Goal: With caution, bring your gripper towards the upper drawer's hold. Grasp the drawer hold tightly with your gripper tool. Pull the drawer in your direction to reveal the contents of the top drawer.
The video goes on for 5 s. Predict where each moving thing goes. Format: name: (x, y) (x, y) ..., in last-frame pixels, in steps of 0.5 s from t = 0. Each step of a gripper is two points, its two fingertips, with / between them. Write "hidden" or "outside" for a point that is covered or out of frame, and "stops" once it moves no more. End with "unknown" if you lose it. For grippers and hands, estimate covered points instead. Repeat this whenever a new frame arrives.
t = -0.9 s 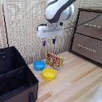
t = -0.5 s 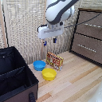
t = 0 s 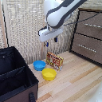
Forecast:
gripper: (56, 42)/(48, 45) (56, 40)/(50, 45) (56, 38)/(50, 43) (58, 36)/(52, 43) (57, 33)/(53, 41) (62, 25)/(57, 34) (71, 23)/(67, 33) (78, 23)/(74, 33) (86, 23)/(82, 32) (94, 23)/(90, 32) (99, 25)/(94, 33)

